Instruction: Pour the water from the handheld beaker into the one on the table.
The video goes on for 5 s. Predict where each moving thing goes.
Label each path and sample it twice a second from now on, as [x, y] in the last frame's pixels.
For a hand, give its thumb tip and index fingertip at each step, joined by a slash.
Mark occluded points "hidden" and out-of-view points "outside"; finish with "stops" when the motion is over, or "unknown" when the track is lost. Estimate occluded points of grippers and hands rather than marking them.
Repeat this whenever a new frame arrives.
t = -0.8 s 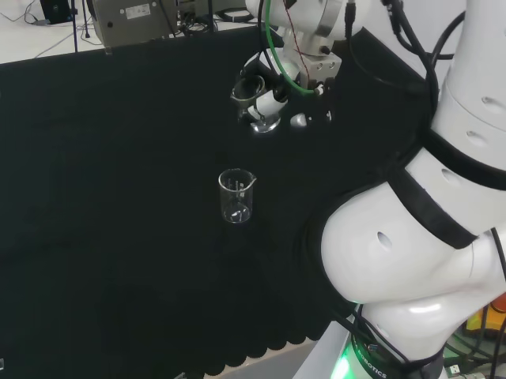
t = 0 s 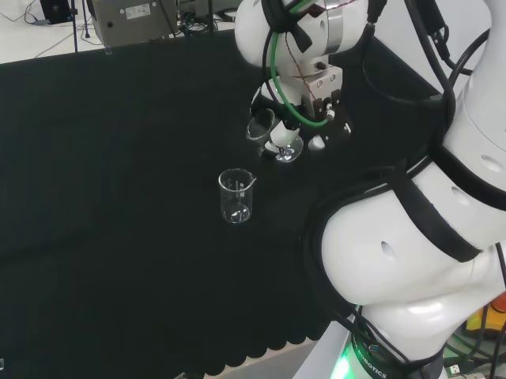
clear glass beaker: [274, 137] [274, 152] [275, 158] [272, 160] [269, 162] [267, 162] [261, 160] [251, 149] [255, 150] [263, 157] [267, 162]
white and black robot hand: [266, 155]/[258, 117] [267, 171]/[255, 133] [270, 178]/[256, 140] [268, 181]/[253, 143] [265, 183]/[250, 147] [263, 183]/[247, 148] [255, 181]/[242, 146] [242, 169]/[233, 136] [246, 169]/[238, 137] [256, 177]/[246, 144] [260, 182]/[251, 148]

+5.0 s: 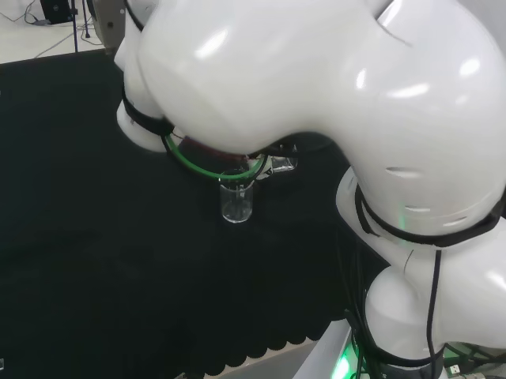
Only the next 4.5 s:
clear glass beaker: [267, 162] [266, 159] hidden hidden hidden hidden hidden [263, 151] [264, 148] [262, 133]
white and black robot hand: [260, 182]/[251, 148] [259, 183]/[249, 148] [259, 184]/[247, 148] [259, 185]/[246, 149] [259, 185]/[246, 149] [259, 184]/[246, 148] [257, 181]/[247, 145] [255, 173]/[248, 139] [256, 166]/[249, 132] [253, 149]/[248, 114]

